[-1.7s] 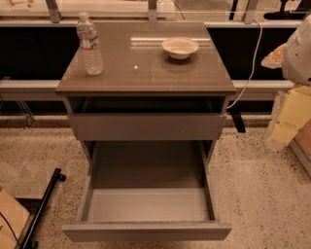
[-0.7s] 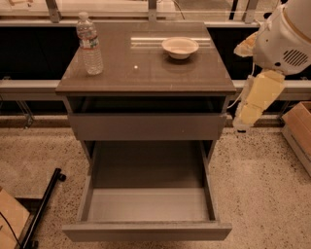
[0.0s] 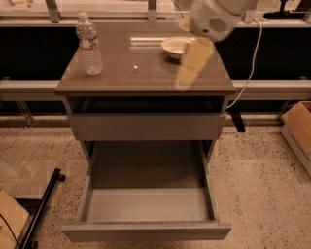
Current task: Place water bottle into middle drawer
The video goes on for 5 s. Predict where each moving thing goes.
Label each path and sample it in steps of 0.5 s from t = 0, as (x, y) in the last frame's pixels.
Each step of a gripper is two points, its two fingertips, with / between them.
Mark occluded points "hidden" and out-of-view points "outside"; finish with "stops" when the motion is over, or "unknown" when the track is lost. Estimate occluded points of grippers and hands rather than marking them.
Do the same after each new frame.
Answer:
clear plastic water bottle: (90, 45) (90, 45) (90, 45) (90, 45) (90, 45) (90, 45) (91, 44) (91, 44) (92, 44) (114, 36) (136, 28)
robot gripper with yellow fingers: (181, 87)/(181, 25) (170, 78)/(168, 19) (151, 77)/(156, 24) (130, 79)/(143, 33) (114, 77)/(130, 38) (99, 72)/(116, 36) (86, 63)/(103, 33) (79, 54)/(92, 31) (80, 48)/(89, 32) (102, 41)/(110, 24) (124, 33)/(131, 15)

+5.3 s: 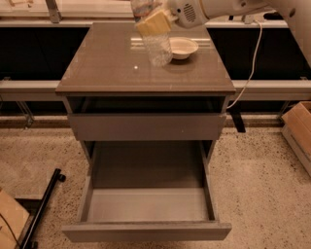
clear plastic water bottle: (151, 22) (142, 49) (131, 93) (122, 130) (118, 137) (116, 147) (118, 165) (128, 180) (137, 190) (141, 191) (141, 191)
robot gripper with yellow fingers: (138, 28)/(145, 10) (127, 56)/(140, 30) (118, 100)/(131, 75) (111, 137)/(122, 115) (107, 142)/(117, 121) (105, 152)/(115, 132) (108, 171)/(118, 151) (119, 185)/(129, 166) (129, 196)/(138, 178) (133, 195)/(142, 178) (133, 195)/(142, 178)

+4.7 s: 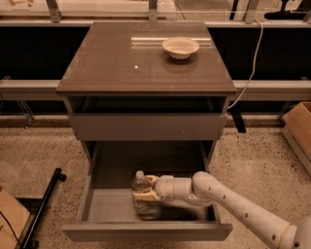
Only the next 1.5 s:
robot gripper with yellow fingers: (134, 195)/(142, 178) (133, 195)/(142, 178) (133, 201)/(142, 173) (133, 207)/(142, 169)

